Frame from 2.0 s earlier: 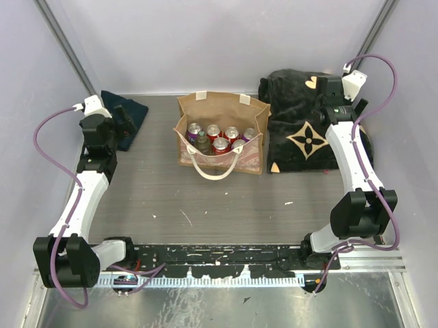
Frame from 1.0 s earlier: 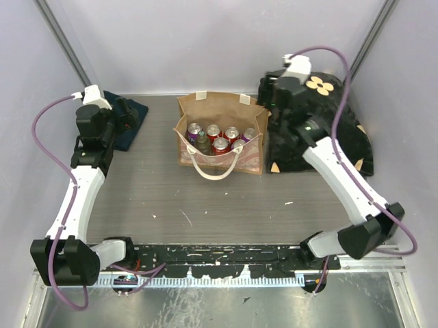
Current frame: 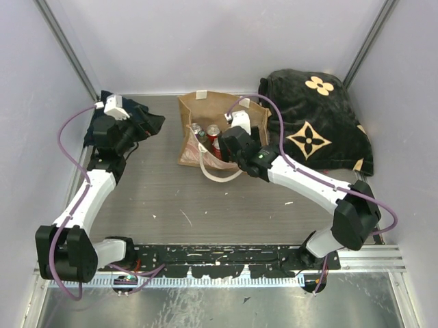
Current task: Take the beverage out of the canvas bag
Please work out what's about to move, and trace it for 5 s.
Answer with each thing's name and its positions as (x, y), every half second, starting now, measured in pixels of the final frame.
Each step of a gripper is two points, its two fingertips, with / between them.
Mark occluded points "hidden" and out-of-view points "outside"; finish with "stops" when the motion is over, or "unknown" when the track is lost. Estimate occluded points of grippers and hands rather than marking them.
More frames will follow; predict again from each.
tan canvas bag: (222, 134) (223, 135) (223, 135) (223, 135) (223, 136) (223, 137) (225, 138) (226, 140) stops
robot's left gripper: (147, 122)/(163, 116) (163, 119)/(177, 120) (174, 122)/(189, 126) (182, 128)/(198, 135) (186, 142)/(186, 143) (184, 146)/(184, 146) (191, 154)/(191, 154) (194, 157)/(194, 157) (192, 157)/(192, 157) stops
robot's right gripper: (228, 151)/(250, 146) (223, 163)/(244, 156) (214, 167)/(233, 159) (210, 167)/(229, 158) (211, 166)/(230, 158) (207, 149)/(231, 142) (209, 141)/(233, 136) (219, 149)/(242, 148) (227, 150)/(250, 153) (235, 143)/(255, 147) (234, 144)/(252, 147)

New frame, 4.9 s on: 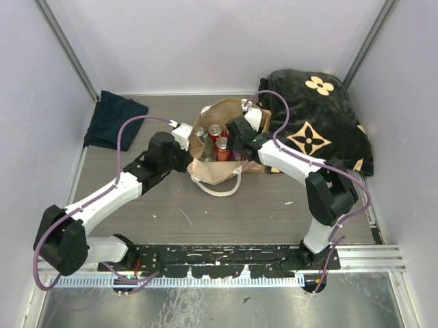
purple soda can: (238, 152) (238, 152) (240, 145) (242, 136) hidden hidden hidden hidden (277, 187) stops
robot's right gripper: (235, 144)/(252, 147) (234, 149)/(251, 151) (235, 144)/(252, 146) (240, 117)/(261, 117) (295, 123)/(318, 131) (282, 176)/(301, 182) (271, 180)/(289, 186) (268, 173)/(291, 181) (261, 114)/(274, 118) (230, 130)/(241, 131) (239, 135)/(258, 139)

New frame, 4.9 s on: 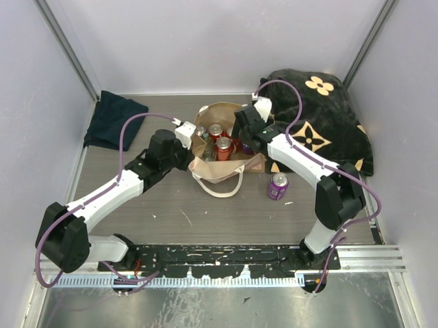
robot's right gripper: (239, 133)/(259, 138) (239, 137)/(258, 142) (246, 136)/(261, 141) (248, 133)/(261, 138) (247, 132)/(260, 136) (246, 129)/(260, 133) (249, 128)/(258, 130) (251, 114)/(256, 115) (245, 128)/(257, 132) (243, 123)/(259, 133) (247, 121)/(261, 131)

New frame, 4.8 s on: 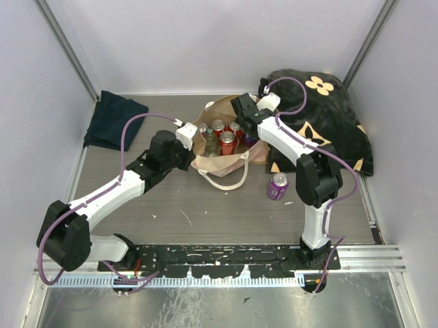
purple soda can: (250, 135) (252, 134) (251, 133) (251, 133) (251, 133) (250, 133) (252, 128) (252, 117) (250, 138) (247, 171) (247, 190)
robot's right gripper: (247, 122)/(260, 132) (249, 119)/(262, 128) (249, 120)/(263, 127) (249, 122)/(263, 128) (245, 120)/(260, 125) (244, 121)/(260, 123) (244, 116)/(261, 117) (245, 101)/(263, 103) (231, 113)/(252, 111) (233, 156)/(252, 153) (237, 179)/(255, 177)

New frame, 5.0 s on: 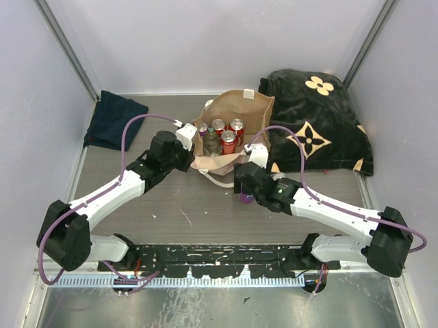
red cola can: (236, 131) (236, 131) (236, 131) hidden (236, 131) (236, 131) (236, 131) (236, 131) (241, 122) hidden (231, 184)
robot's right gripper: (237, 180)/(255, 178) (240, 179)/(257, 179) (238, 153)/(265, 152) (229, 134)/(255, 133) (226, 114)/(249, 116) (227, 125)/(248, 128) (229, 128)/(246, 131) (230, 128)/(245, 130) (234, 116)/(251, 117) (215, 117)/(235, 112) (218, 171)/(235, 161)

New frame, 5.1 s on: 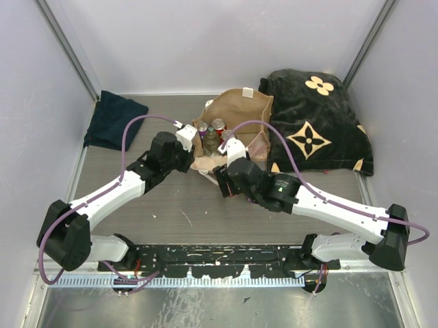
red cola can: (231, 184) (234, 199) (229, 195) (228, 194) stops
robot's right gripper: (220, 180)/(236, 171) (223, 197)/(239, 187) (219, 194)/(235, 186) (217, 195)/(238, 184) (203, 145)/(230, 135) (218, 140)/(240, 133) (220, 146)/(241, 139) (222, 146)/(236, 142) (224, 143)/(239, 139) (231, 115)/(252, 110) (246, 188)/(266, 183)

